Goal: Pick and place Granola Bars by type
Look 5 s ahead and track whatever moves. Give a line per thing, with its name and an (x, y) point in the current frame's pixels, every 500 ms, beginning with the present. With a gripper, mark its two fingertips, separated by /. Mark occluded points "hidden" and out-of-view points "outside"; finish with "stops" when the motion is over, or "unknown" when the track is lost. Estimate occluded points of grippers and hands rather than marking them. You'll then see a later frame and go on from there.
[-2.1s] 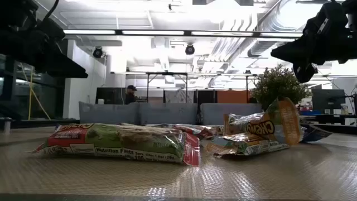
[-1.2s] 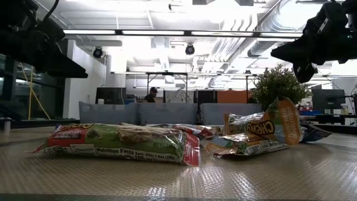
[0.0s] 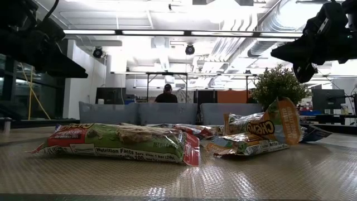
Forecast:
robot's right gripper: (271, 53)/(271, 53) (271, 46)/(271, 46) (276, 13)/(276, 14) outside outside (247, 1)/(256, 9) (243, 30)/(253, 40) (236, 44)/(249, 63) (232, 58)/(244, 79) (196, 11)/(202, 35) (210, 8)/(218, 22)

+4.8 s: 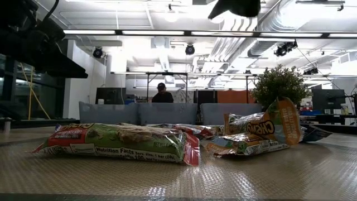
orange Chewy granola bar: (264, 123) (264, 123) (264, 123) (264, 123) (264, 123) (266, 124) (267, 125) (268, 125) (269, 125) (263, 125) (261, 117)
robot's right gripper: outside/(208, 15) (223, 39)/(235, 45) (232, 70)/(247, 70) (225, 66)/(252, 68) (227, 110)/(262, 110) (208, 128)/(245, 129) (224, 140)/(258, 138) (229, 140)/(256, 138) (232, 139)/(249, 138) (236, 139)/(247, 138) (239, 137)/(245, 137)

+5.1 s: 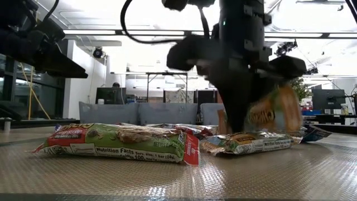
orange Chewy granola bar: (261, 114) (219, 35) (191, 2) (189, 35) (216, 58) (221, 74) (220, 91) (215, 109) (215, 110) (224, 123) (224, 123)
robot's right gripper: (239, 132)/(245, 132) (201, 55)/(206, 58) (173, 11)/(176, 14) (184, 40)/(187, 41) (213, 67)/(215, 67) (222, 79)/(224, 79) (213, 98)/(215, 98) (208, 107)/(210, 107) (207, 110)/(209, 110) (206, 110)/(211, 110) (204, 93)/(210, 94)

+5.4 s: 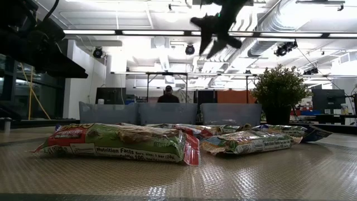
robot's right gripper: (199, 56)/(205, 59) (188, 14)/(191, 22) outside/(198, 8) (240, 52)/(231, 58) (268, 91)/(248, 95) (256, 105)/(225, 105) (264, 143)/(228, 135) (280, 178)/(243, 165) (273, 179)/(244, 168) (268, 177)/(249, 170) (261, 174)/(251, 169)

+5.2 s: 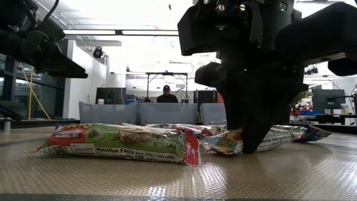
orange Chewy granola bar: (248, 141) (243, 121) (212, 63) (165, 1) (156, 8) (190, 37) (224, 68) (228, 99) (227, 109) (226, 114) (225, 117)
robot's right gripper: (249, 161)/(241, 158) (237, 135)/(230, 133) (190, 52)/(187, 57) outside outside (187, 47)/(190, 47) (219, 70)/(221, 69) (221, 104)/(223, 103) (218, 112)/(220, 111) (214, 113)/(220, 112) (203, 90)/(211, 91)

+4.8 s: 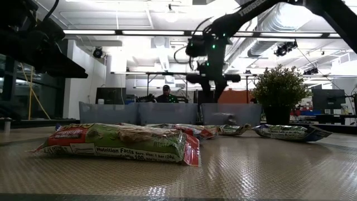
robot's right gripper: (207, 103)/(214, 103) (194, 64)/(200, 67) (172, 11)/(177, 22) (189, 9)/(197, 20) (245, 27)/(258, 31) (262, 62)/(277, 61) (266, 108)/(285, 102) (279, 120)/(298, 119) (283, 126)/(300, 129) (270, 126)/(286, 130) (273, 142)/(289, 144)

